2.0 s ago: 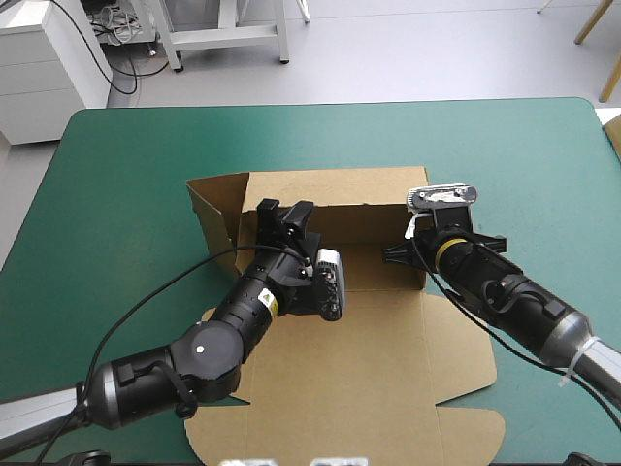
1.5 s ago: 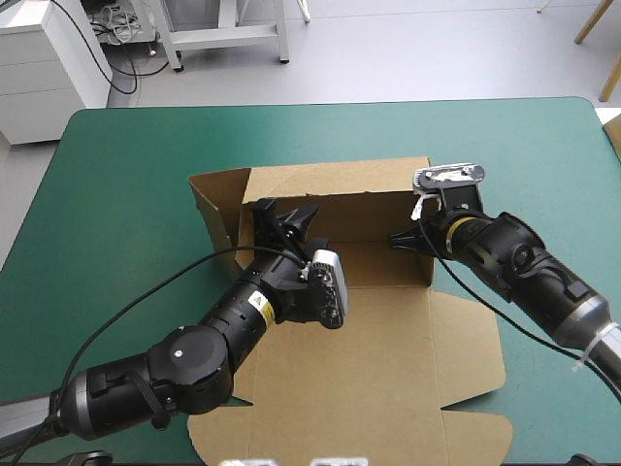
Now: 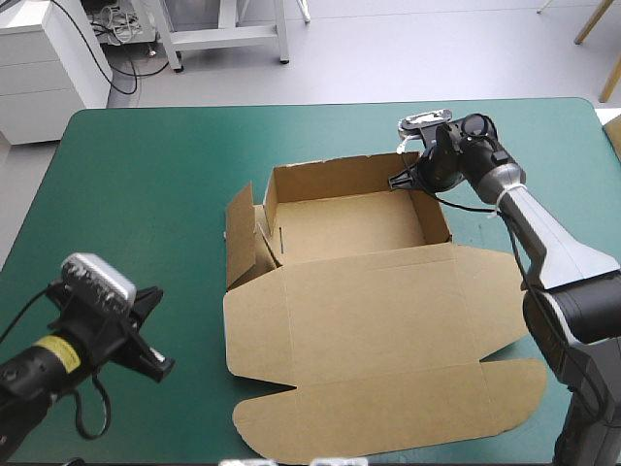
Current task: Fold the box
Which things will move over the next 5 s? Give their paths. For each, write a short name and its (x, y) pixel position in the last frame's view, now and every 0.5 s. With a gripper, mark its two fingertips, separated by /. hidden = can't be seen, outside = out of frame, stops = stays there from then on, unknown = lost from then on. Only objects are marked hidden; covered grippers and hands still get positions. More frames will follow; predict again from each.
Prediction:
brown cardboard box: (374, 307) (374, 307) (374, 307) (374, 307) (374, 306) (374, 302) (386, 259) (399, 242) stops
left gripper: (155, 289)/(159, 293) (148, 319)/(152, 323) (140, 349)/(145, 353) (137, 363)/(142, 367) (137, 366)/(142, 370) (137, 366)/(142, 370) (132, 365)/(146, 373) (127, 352)/(160, 373) (128, 305)/(173, 323) (145, 257)/(187, 267) (191, 233)/(206, 241)
right gripper: (419, 196)/(430, 194) (425, 177)/(435, 175) (430, 159)/(440, 157) (428, 182)/(440, 180) (416, 222)/(440, 218) (422, 212)/(435, 209) (456, 177)/(467, 175) (485, 162)/(496, 160) stops

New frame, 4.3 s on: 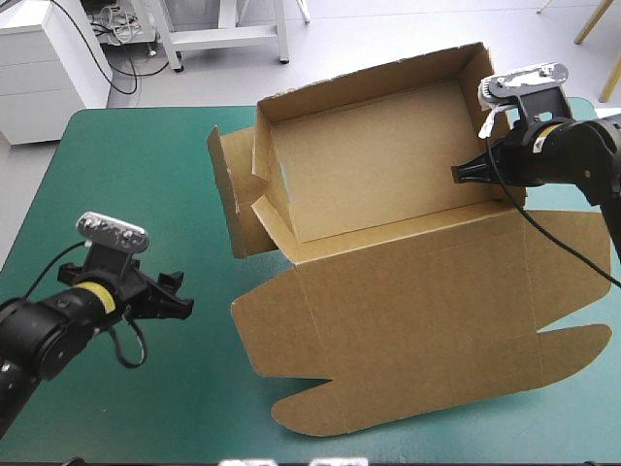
brown cardboard box: (404, 241) (403, 241) (402, 242) (395, 247) (388, 253) (373, 259) (359, 265) (344, 273) (334, 285) (336, 295) (336, 294)
left gripper: (131, 265)/(180, 276) (176, 241)/(199, 249) (221, 219)/(222, 226) (255, 208)/(256, 215) (258, 191)/(259, 198) (245, 194)/(249, 199) (232, 197)/(239, 200) (221, 200)/(230, 202) (227, 208)/(236, 209) (237, 213)/(246, 214) (241, 205)/(252, 207)
right gripper: (490, 162)/(502, 160) (489, 162)/(501, 160) (486, 162)/(498, 160) (470, 166)/(481, 164) (454, 169)/(466, 167) (434, 173)/(445, 171) (413, 178)/(424, 175) (395, 185)/(406, 182) (392, 203)/(403, 201) (392, 210)/(403, 208) (392, 203)/(404, 201)

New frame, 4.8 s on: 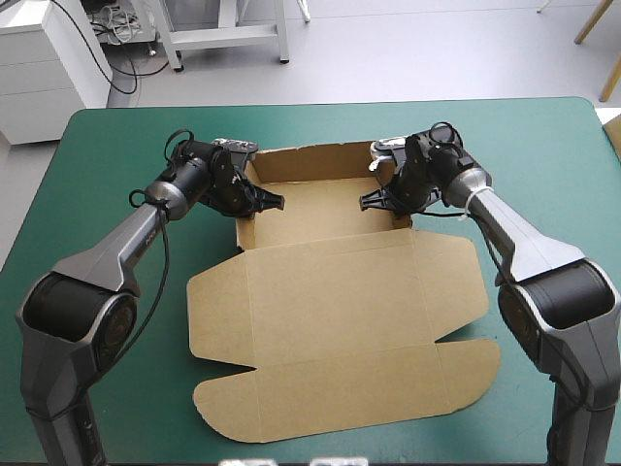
brown cardboard box: (337, 295) (336, 292) (335, 289) (335, 289) (335, 289) (336, 289) (362, 284) (433, 274) (525, 264) (548, 264) (548, 265)
left gripper: (240, 212)/(248, 213) (244, 193)/(257, 197) (241, 171)/(258, 176) (210, 163)/(229, 168) (156, 255)/(178, 261) (136, 328)/(147, 333) (135, 353)/(143, 357) stops
right gripper: (393, 210)/(404, 208) (390, 192)/(405, 189) (391, 172)/(409, 169) (398, 159)/(417, 157) (385, 189)/(409, 186) (388, 197)/(401, 195) (412, 192)/(423, 190) outside outside outside outside

